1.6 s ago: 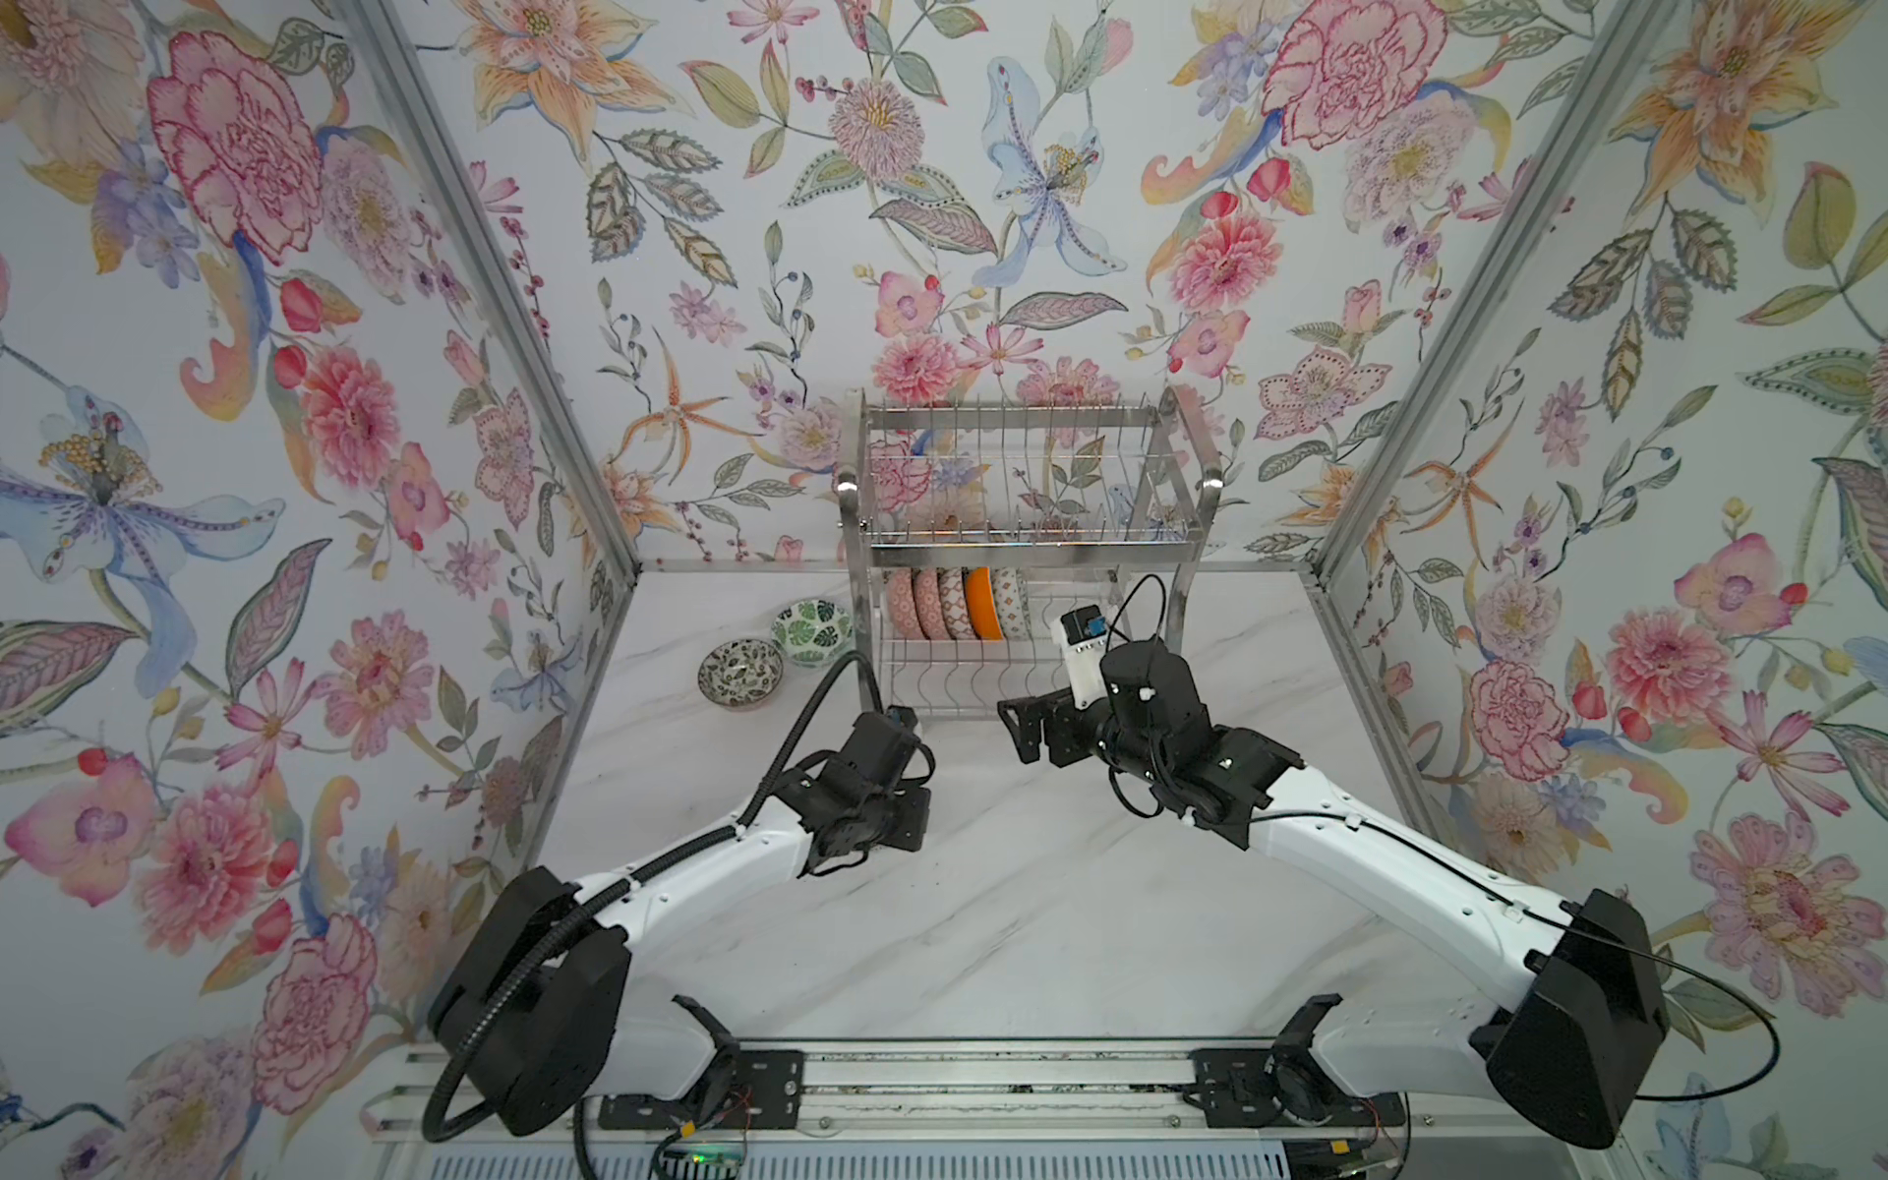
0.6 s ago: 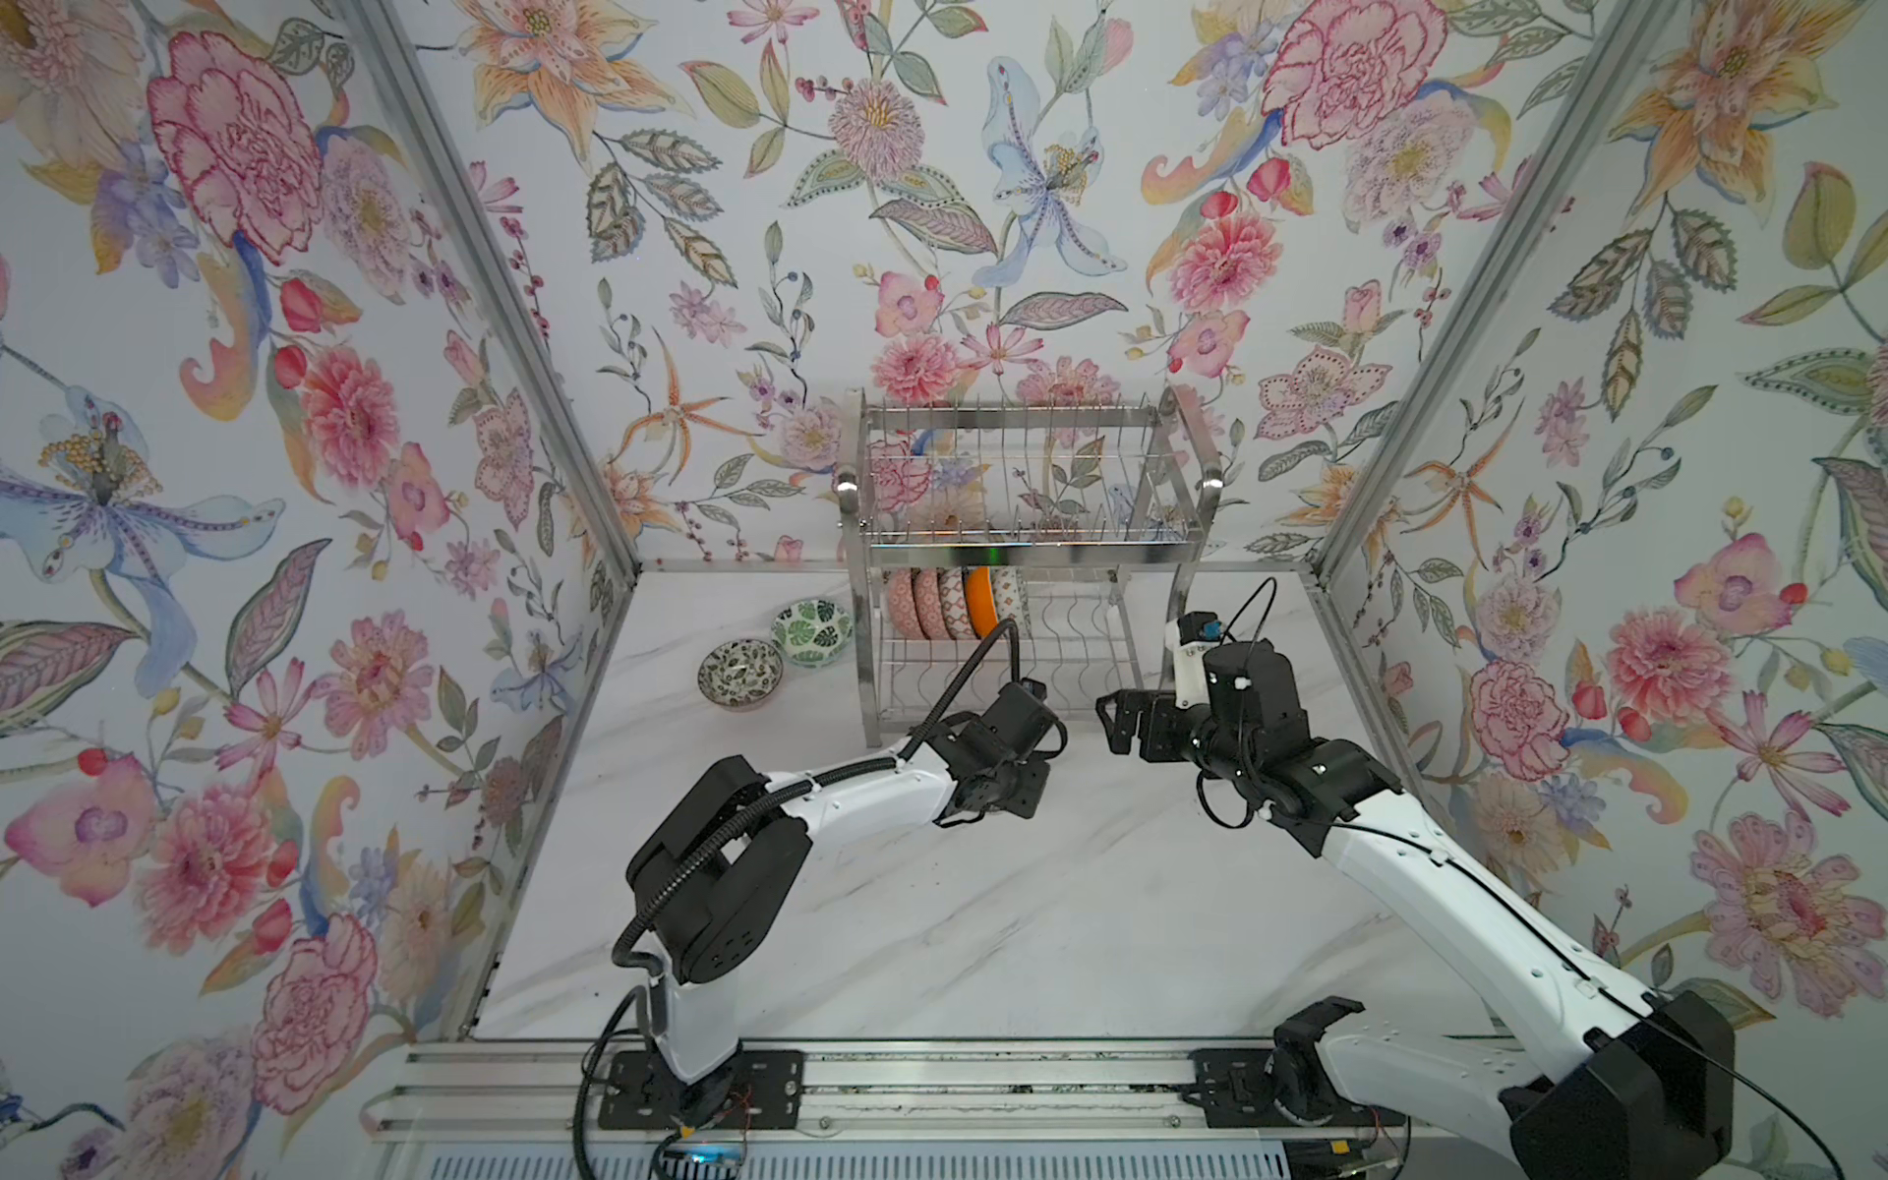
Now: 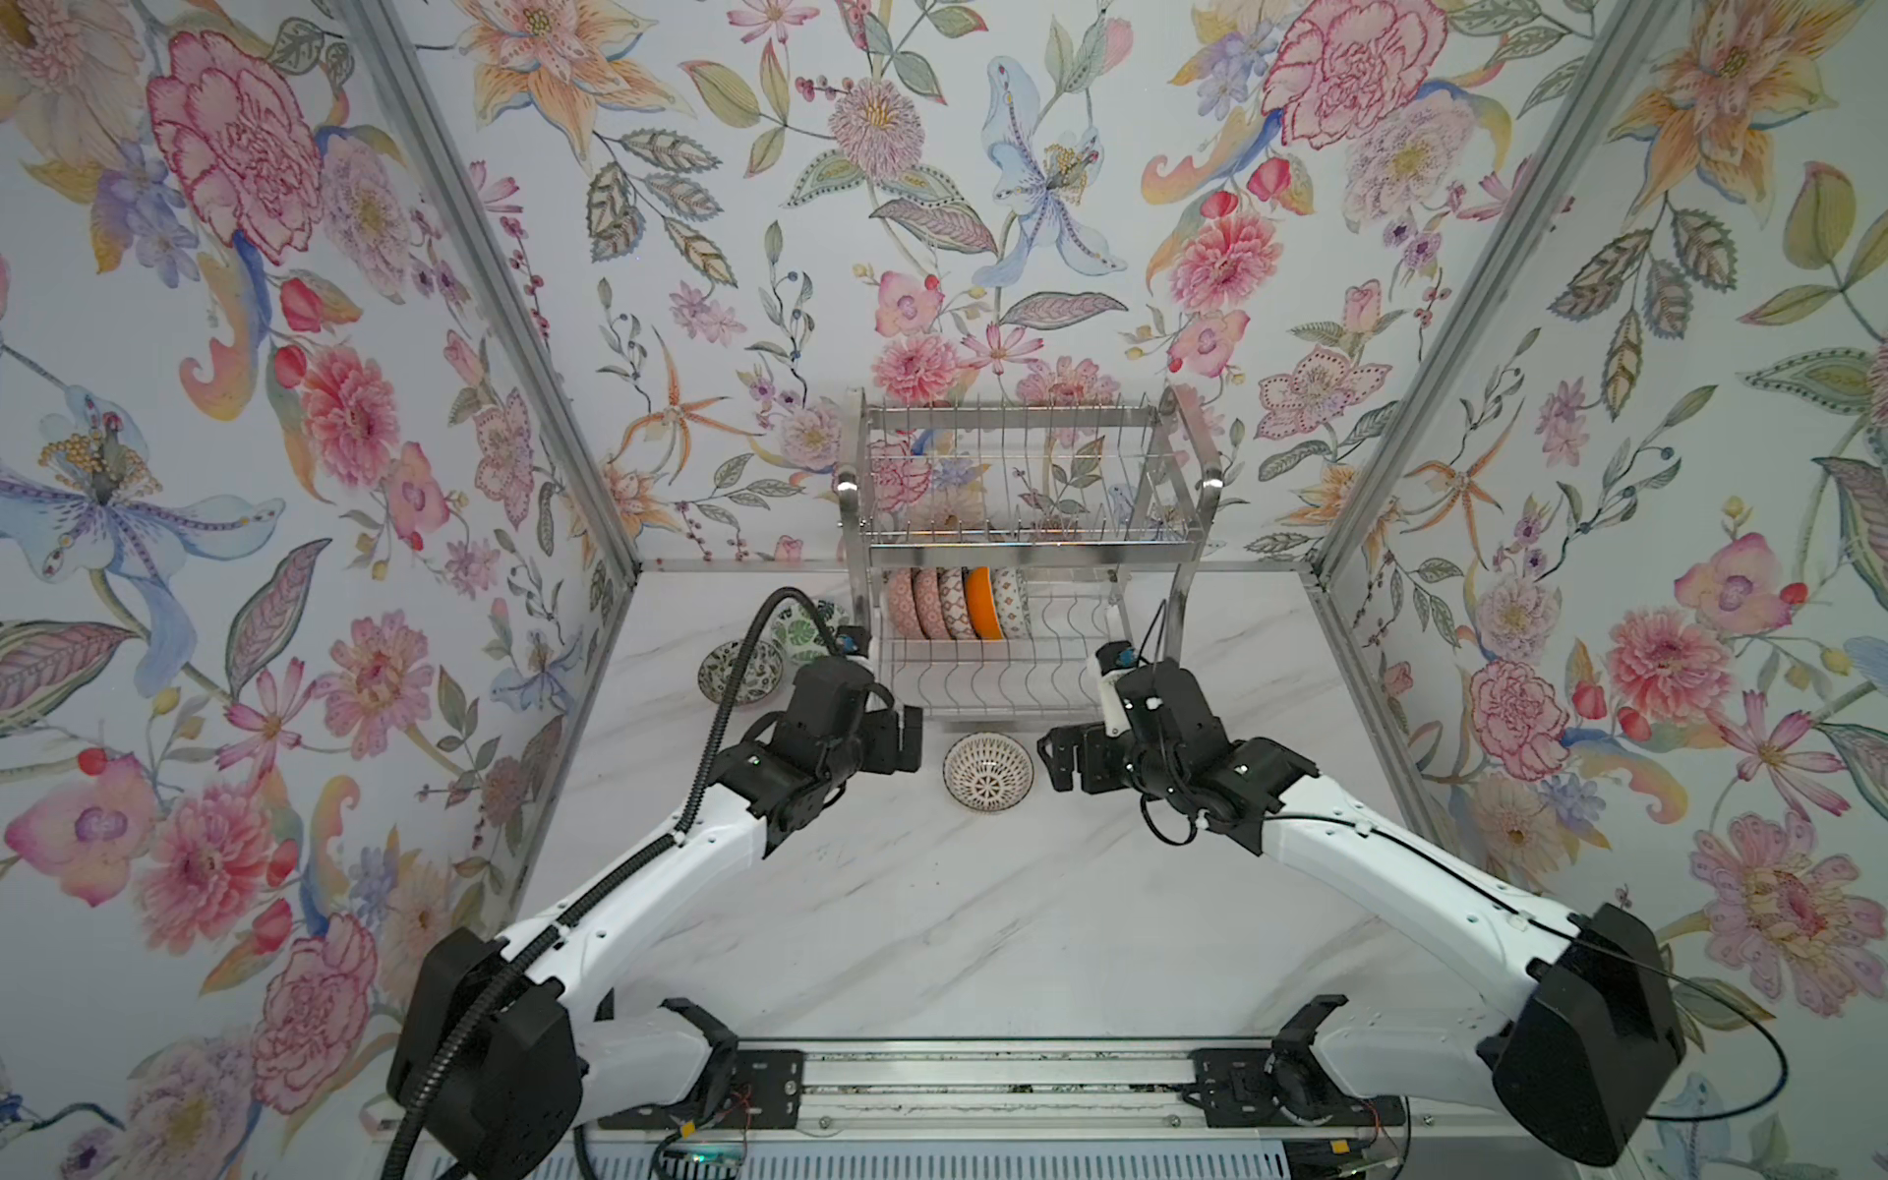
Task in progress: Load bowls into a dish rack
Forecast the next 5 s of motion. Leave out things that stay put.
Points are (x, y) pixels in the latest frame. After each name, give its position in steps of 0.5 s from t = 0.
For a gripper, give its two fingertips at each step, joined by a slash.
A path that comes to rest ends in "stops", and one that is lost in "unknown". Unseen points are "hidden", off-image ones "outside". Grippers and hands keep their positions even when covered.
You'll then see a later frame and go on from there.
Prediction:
white lattice-patterned bowl: (988, 773) hidden hidden hidden hidden hidden hidden hidden (1042, 605) stops
robot's left gripper: (846, 711)/(922, 718) (807, 779)/(872, 765) (809, 775)/(873, 761) (818, 772)/(881, 761) (894, 726)/(959, 735) (916, 684)/(982, 698) stops
robot's right gripper: (1041, 746)/(1112, 736) (928, 799)/(977, 783) (947, 802)/(963, 795) (959, 787)/(964, 786) (1026, 670)/(1030, 670) (1035, 645)/(1039, 646) (1039, 614)/(1042, 615) (1041, 594)/(1043, 595) (1029, 578)/(1031, 580) stops

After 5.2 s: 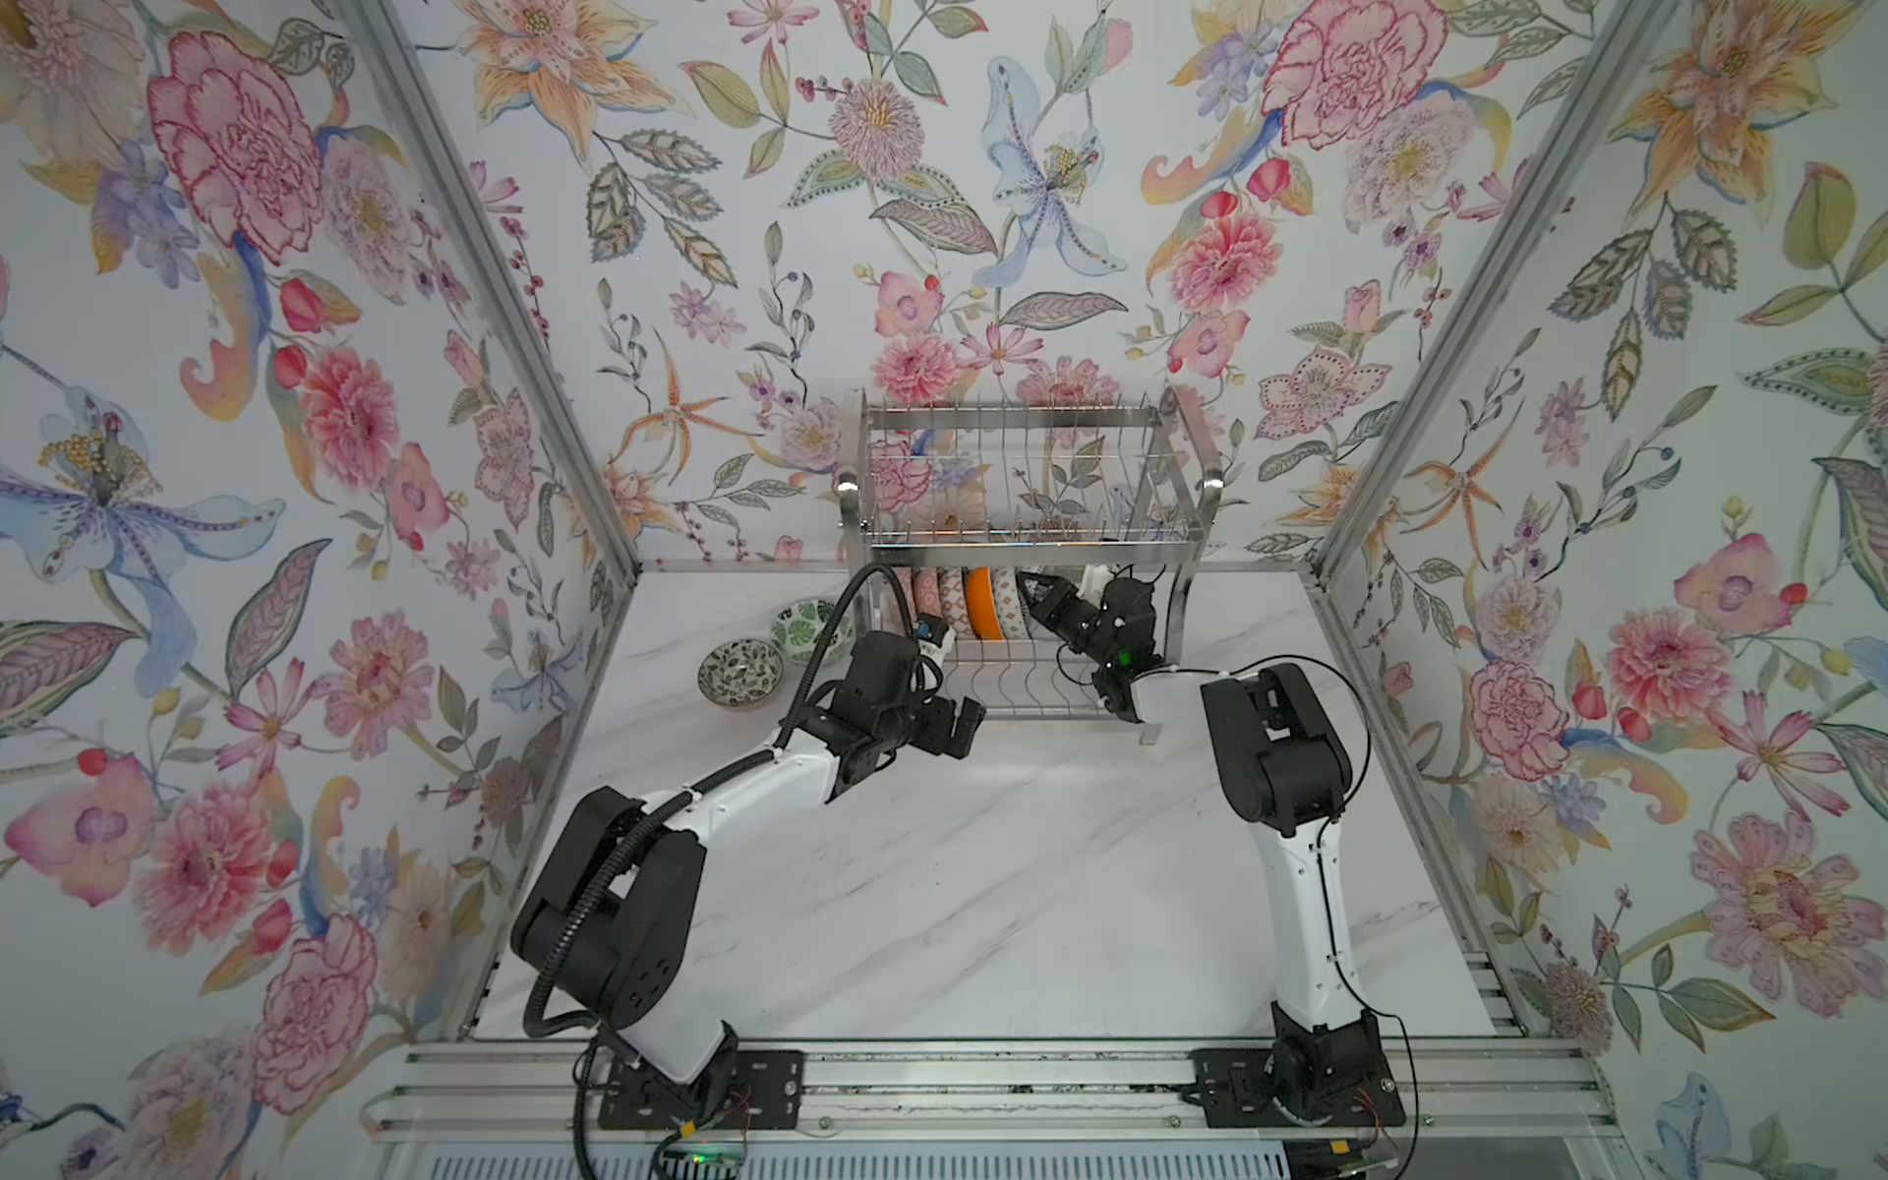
robot's left gripper: (919, 691)/(983, 712) (919, 692)/(983, 714) (914, 695)/(978, 716) (866, 703)/(937, 720) (721, 718)/(796, 704) (679, 672)/(752, 657) (691, 681)/(761, 675) (735, 670)/(797, 669) (756, 676)/(797, 676) (766, 685)/(787, 684) (762, 686)/(767, 686)
robot's right gripper: (1019, 574)/(1024, 578) (1024, 581)/(1035, 589) (1044, 570)/(1060, 582) (1019, 598)/(1041, 610) (969, 642)/(1011, 649) (907, 734)/(965, 712) (906, 743)/(966, 715) (908, 733)/(969, 708) (927, 729)/(987, 710) (935, 725)/(994, 708) (944, 717)/(1003, 702)

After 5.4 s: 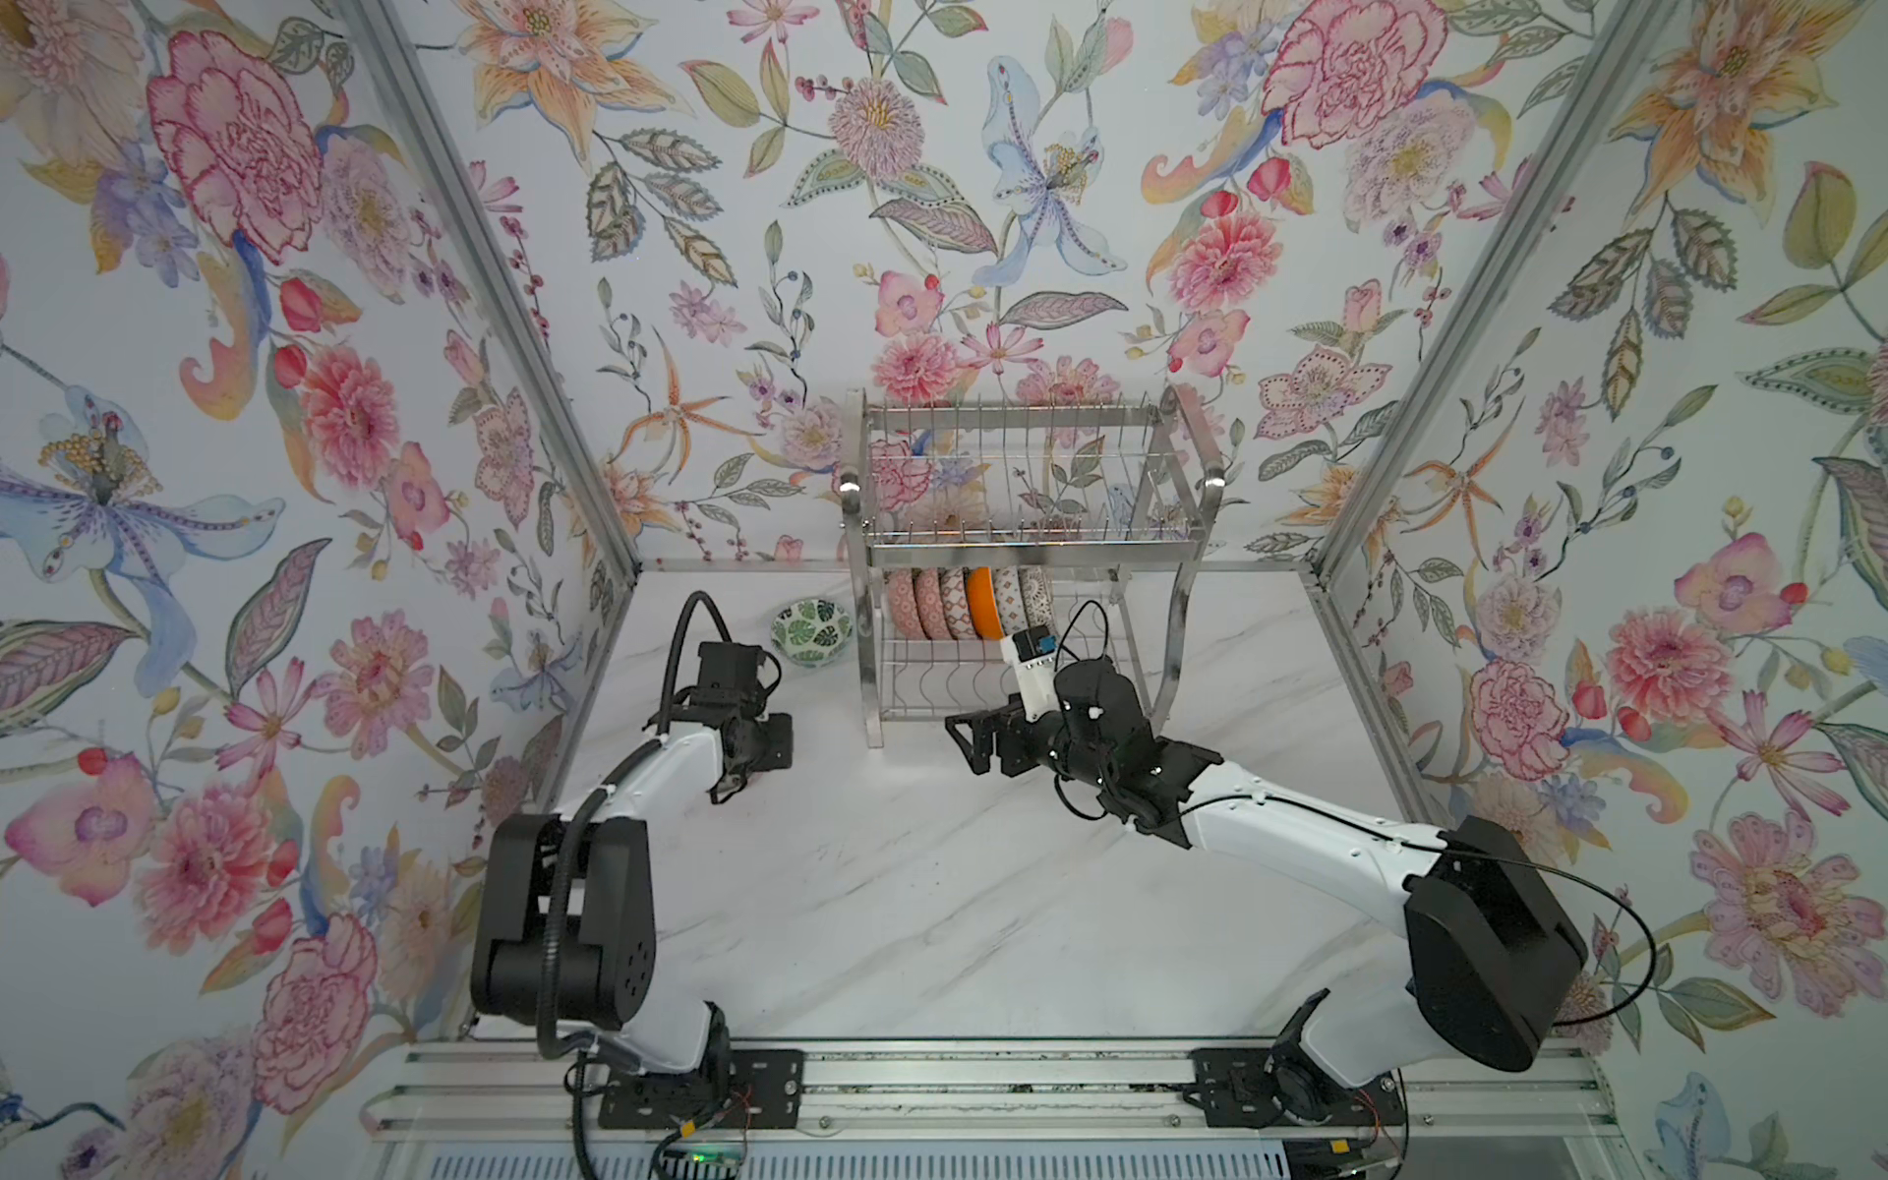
pink bowl with black floral interior: hidden hidden hidden hidden (1021, 779) (1021, 779) hidden hidden hidden (1110, 782) (1222, 741)
robot's left gripper: (769, 745)/(774, 745) (911, 792)/(916, 793) (1022, 786)/(1027, 788) (1034, 780)/(1051, 787) (1006, 743)/(1046, 759) (850, 718)/(924, 731) (841, 757)/(908, 758) (856, 772)/(918, 769) (864, 770)/(924, 764) (899, 769)/(962, 772) (962, 724)/(1026, 738)
robot's right gripper: (948, 723)/(1008, 701) (994, 728)/(1057, 696) (1087, 734)/(1157, 715) (1099, 748)/(1167, 733) (1101, 756)/(1169, 744) (1020, 792)/(1087, 774) (963, 808)/(1010, 794) (973, 803)/(995, 794) (988, 786)/(994, 784) (1054, 783)/(1059, 782) (1188, 727)/(1192, 728)

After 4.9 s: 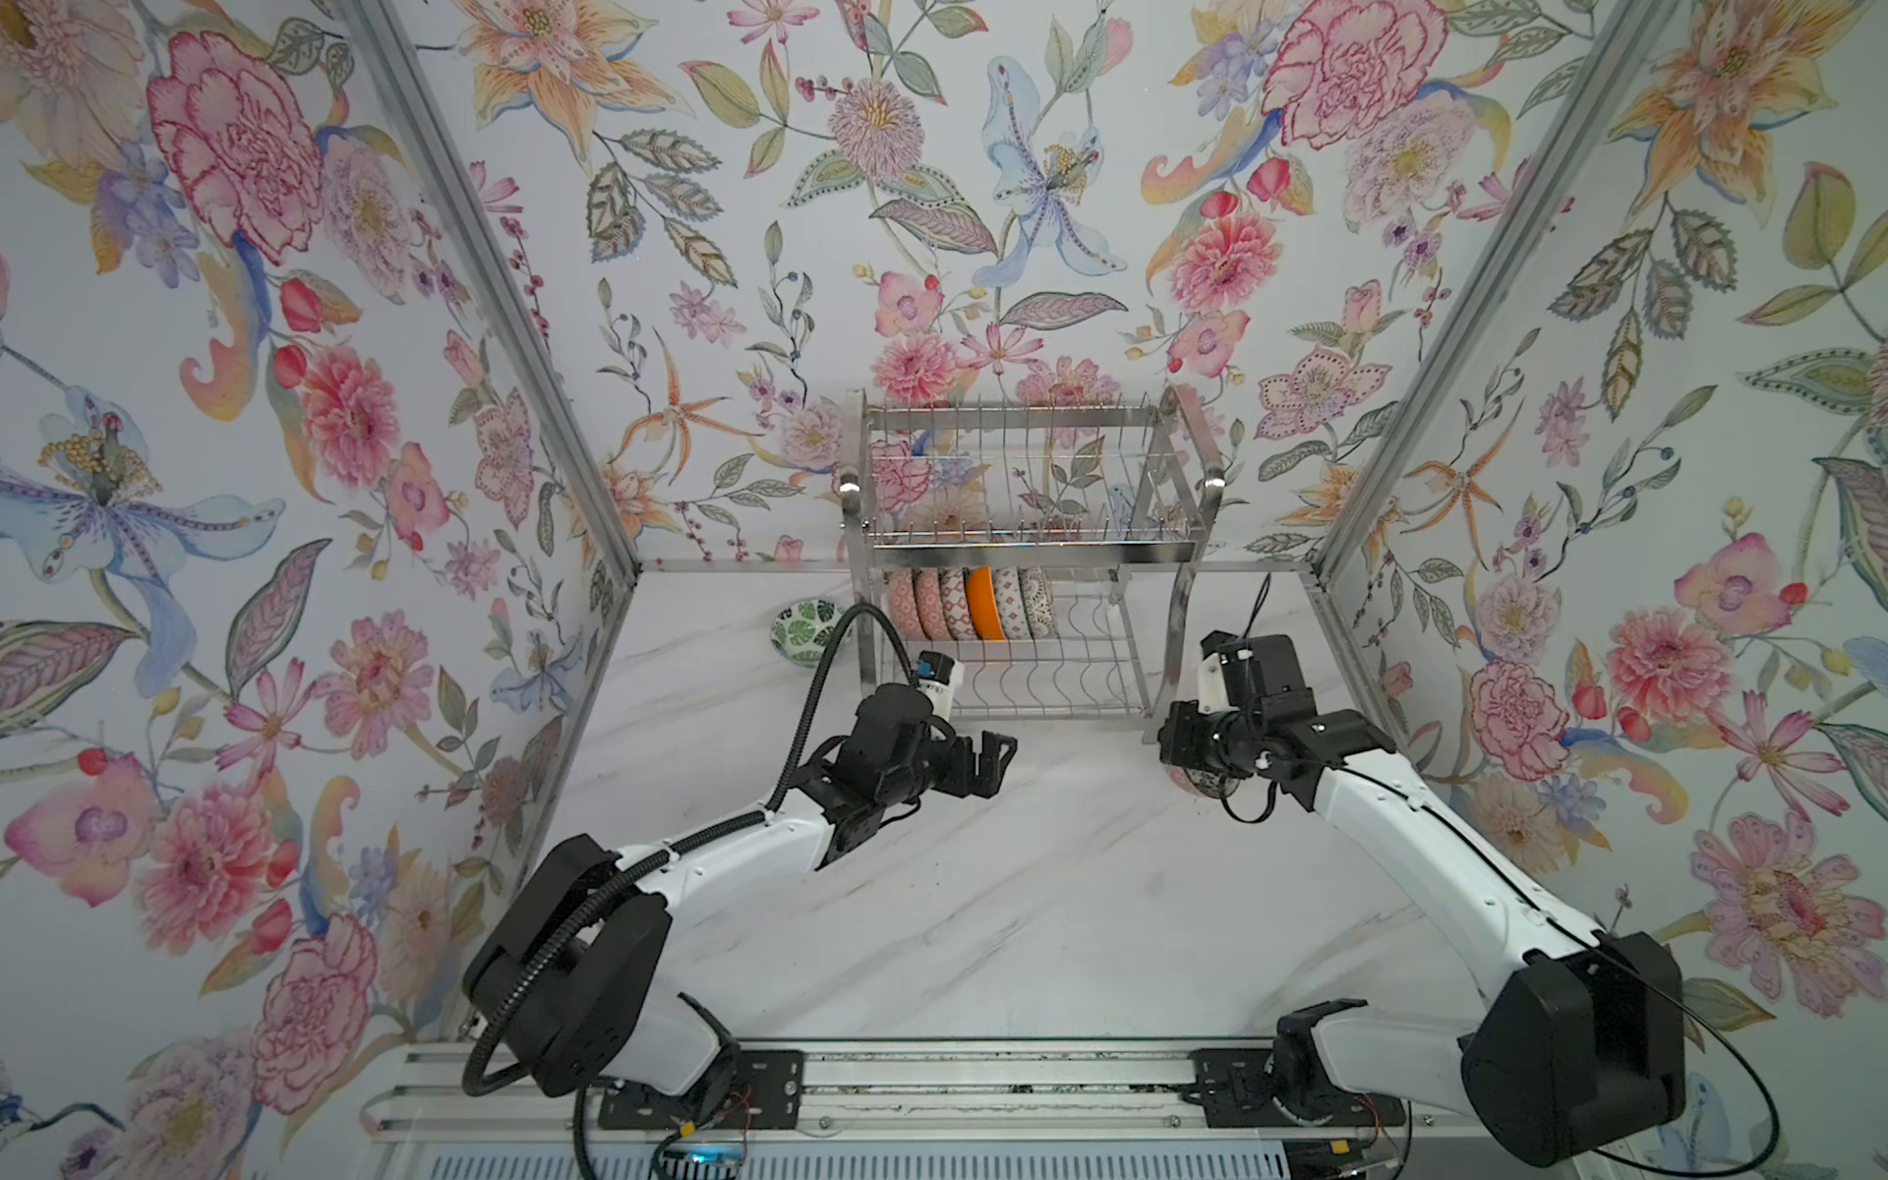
pink bowl with black floral interior: (1207, 758) (1283, 673) (1219, 611) (1168, 595) (1127, 596) (1106, 599) (1086, 603) (1073, 605) stops
robot's left gripper: (951, 732)/(1015, 745) (993, 693)/(1058, 707) (1002, 674)/(1068, 685) (999, 666)/(1066, 678) (997, 669)/(1065, 682) (992, 673)/(1060, 687) (985, 676)/(1054, 691) stops
robot's right gripper: (1160, 737)/(1164, 738) (1254, 640)/(1258, 642) (1207, 573)/(1209, 575) (1150, 562)/(1151, 563) (1127, 566)/(1128, 567) (1111, 577)/(1111, 579) (1092, 588)/(1092, 589) (1076, 585)/(1075, 586) stops

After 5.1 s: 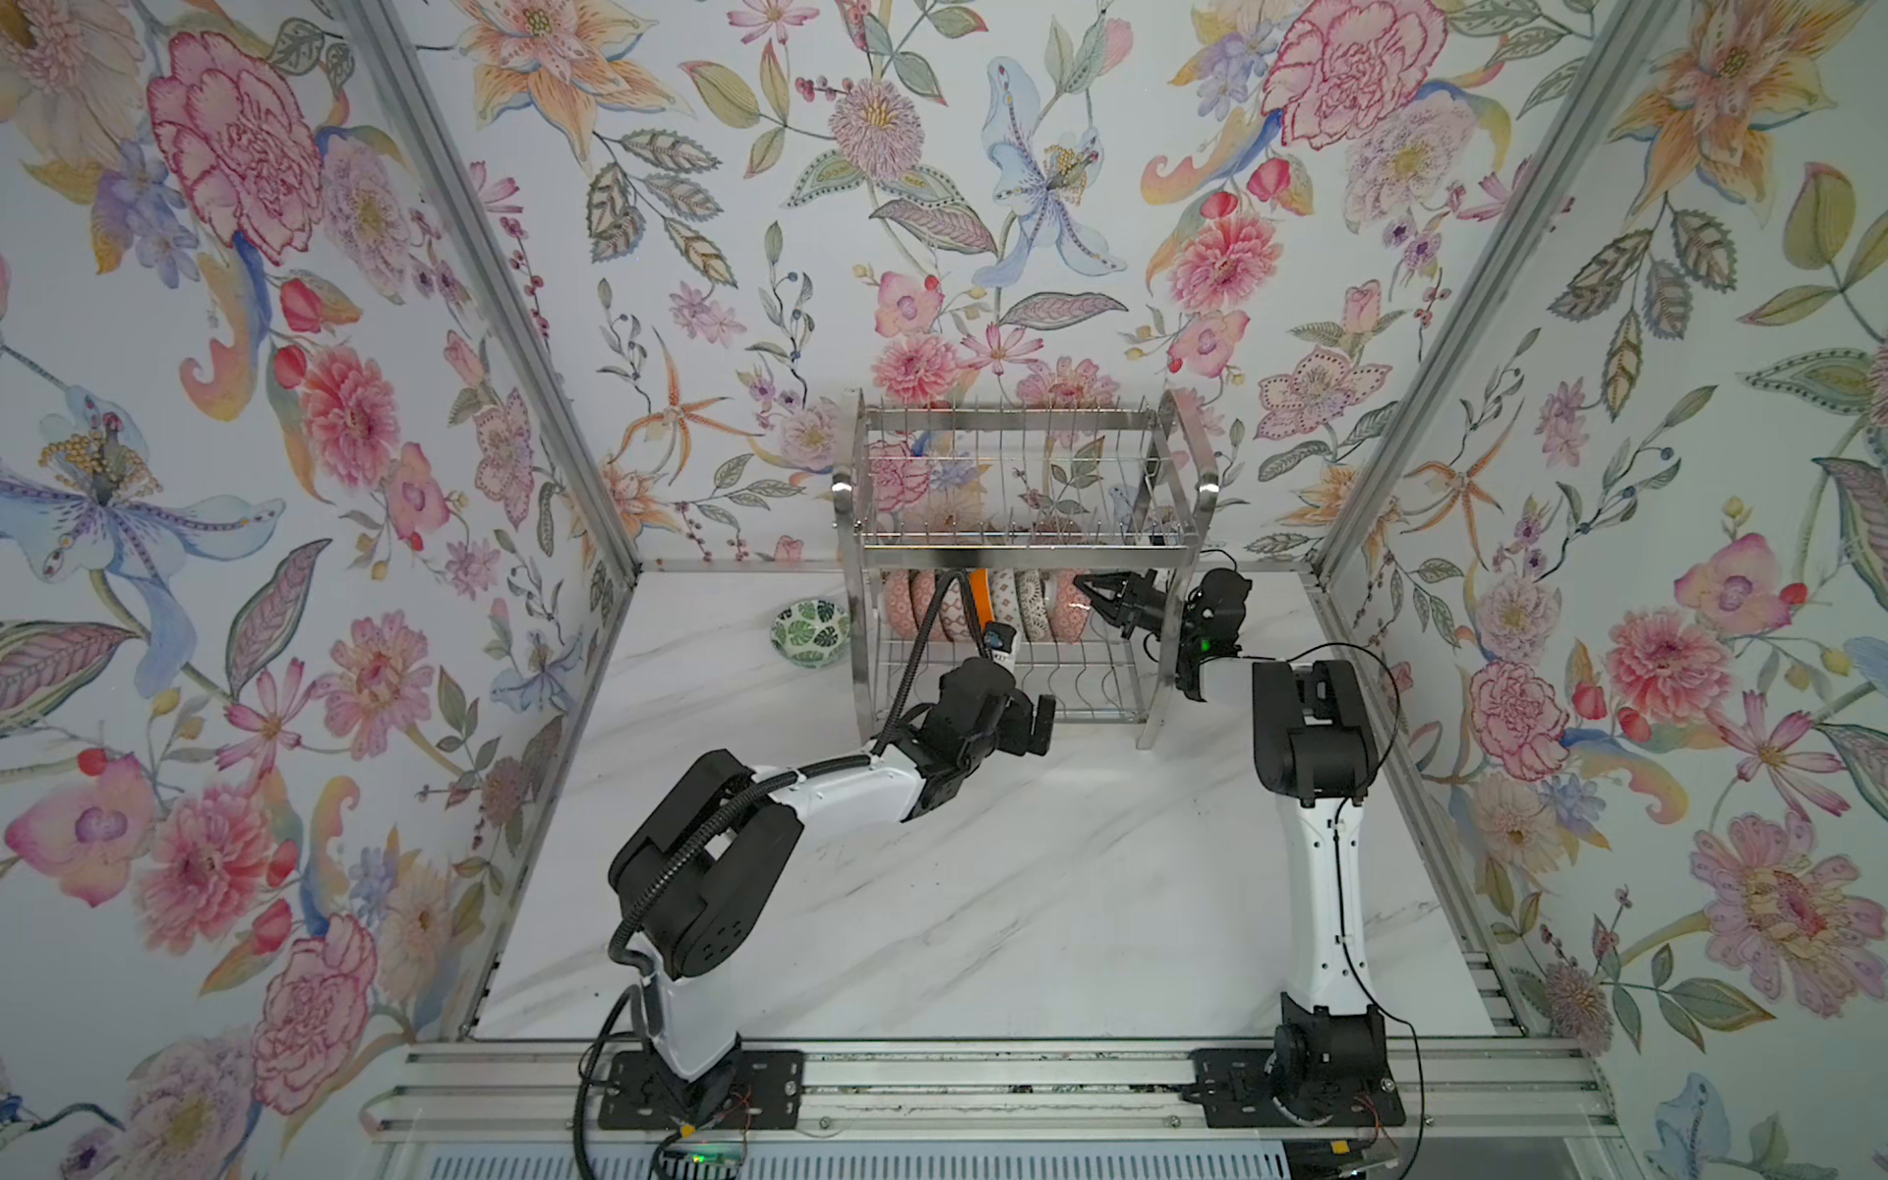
robot's left gripper: (984, 685)/(1053, 700) (985, 680)/(1054, 696) (983, 681)/(1053, 698) (977, 685)/(1046, 702) (981, 687)/(1051, 704) (971, 680)/(1042, 699) (920, 690)/(993, 713) (827, 685)/(905, 693) (720, 691)/(790, 663) (737, 684)/(788, 645) (759, 655)/(791, 629)
robot's right gripper: (1074, 580)/(1074, 582) (1068, 580)/(1068, 582) (1064, 580)/(1064, 586) (1063, 579)/(1063, 589) (1068, 566)/(1068, 578) (1103, 563)/(1103, 579) (1170, 566)/(1171, 591) (1218, 570)/(1250, 606) (1146, 628)/(1210, 635) (1022, 707)/(1089, 687) (961, 709)/(1026, 684)

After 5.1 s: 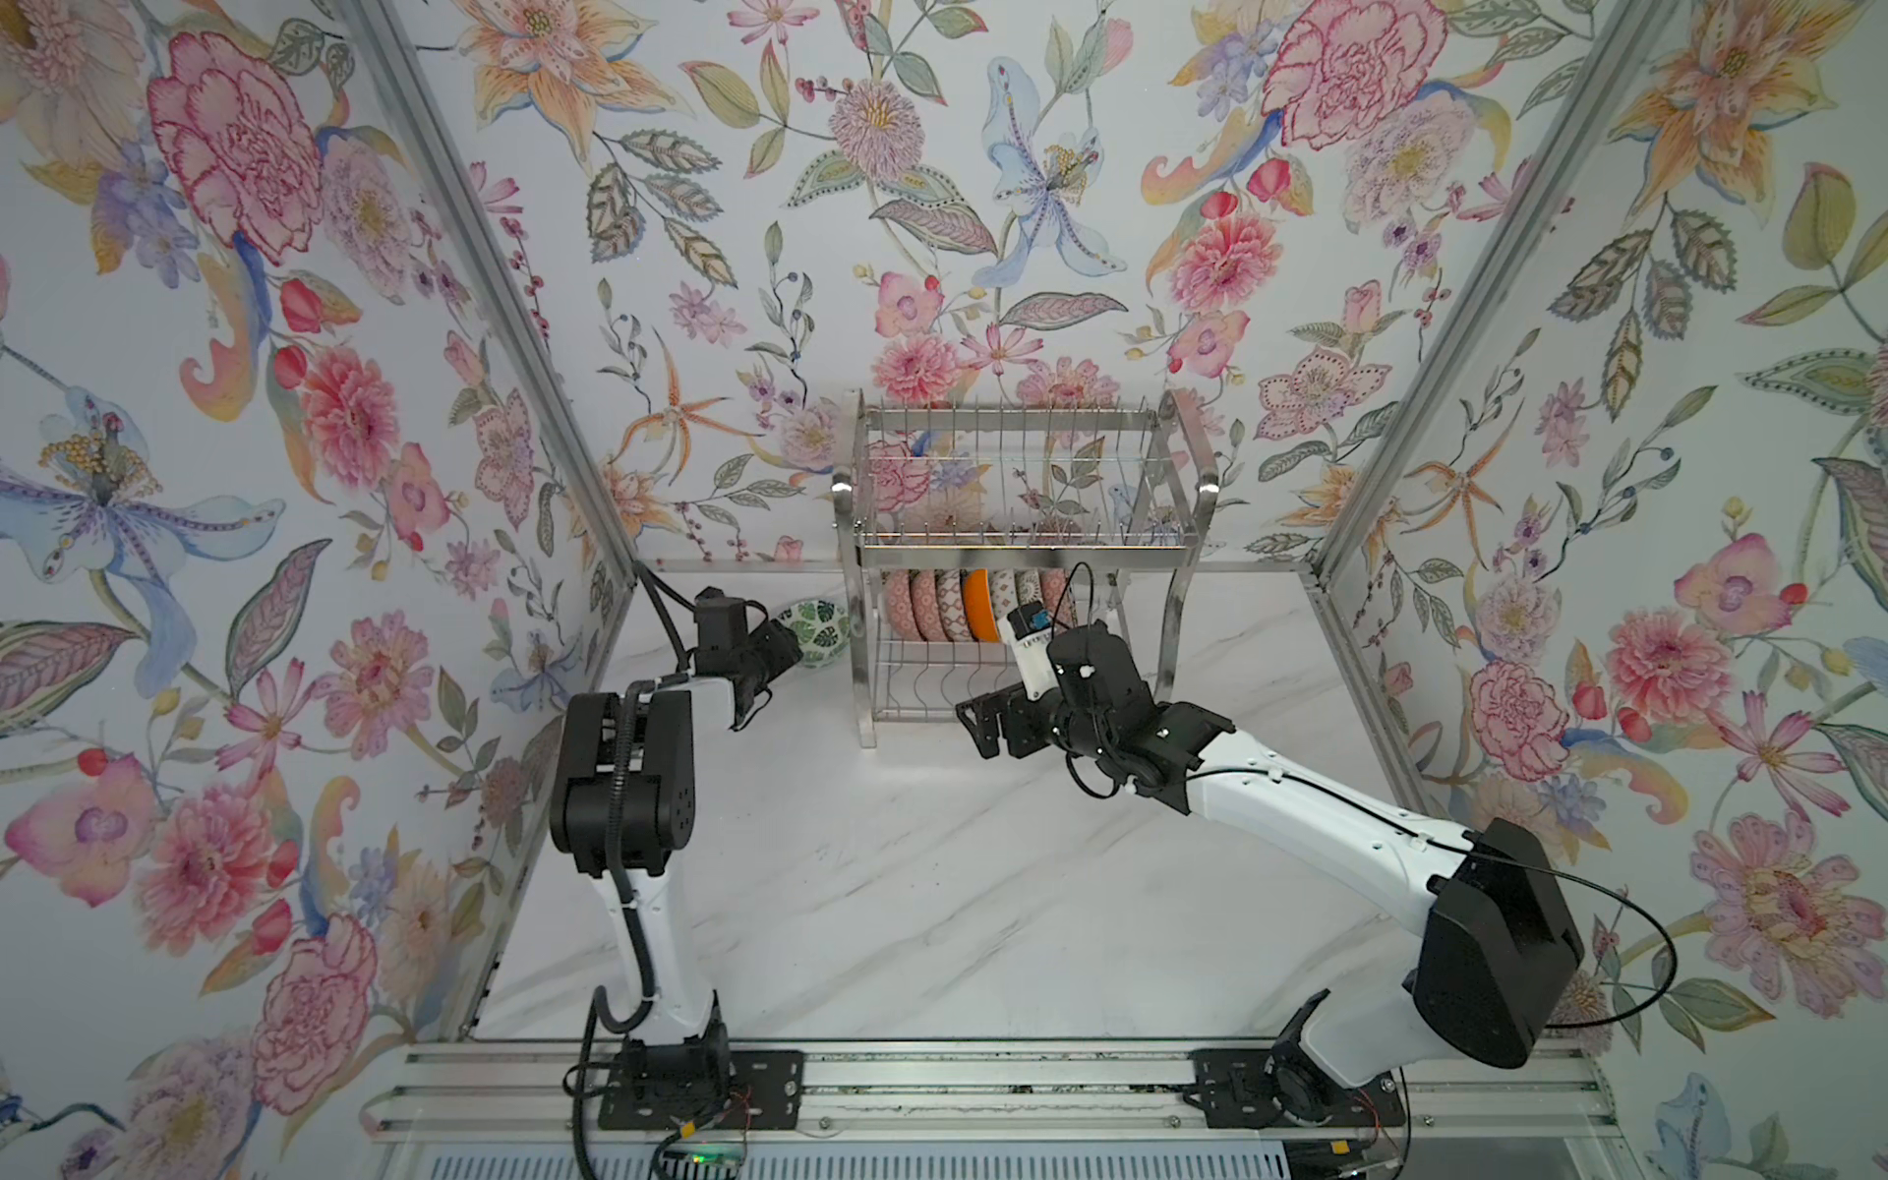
green leaf-patterned bowl: (811, 628) (811, 631) (794, 642) (770, 693) (829, 759) (962, 789) (1038, 781) (1049, 783) (1046, 786) (1044, 785) hidden
robot's left gripper: (764, 655)/(792, 632) (778, 647)/(782, 644) (768, 657)/(771, 655) (722, 694)/(725, 692) (778, 770)/(782, 768) (916, 784)/(920, 783) (1005, 770)/(1009, 770) (1009, 772)/(1015, 772) (981, 737)/(1030, 739) (854, 712)/(931, 722) (857, 774)/(921, 776)
robot's right gripper: (959, 709)/(1024, 684) (967, 703)/(1032, 680) (978, 699)/(1044, 678) (982, 710)/(1048, 687) (998, 732)/(1063, 697) (1032, 759)/(1100, 729) (1066, 778)/(1136, 755) (1074, 776)/(1145, 755) (1073, 775)/(1145, 755) (1024, 803)/(1093, 784) (976, 815)/(1037, 797)

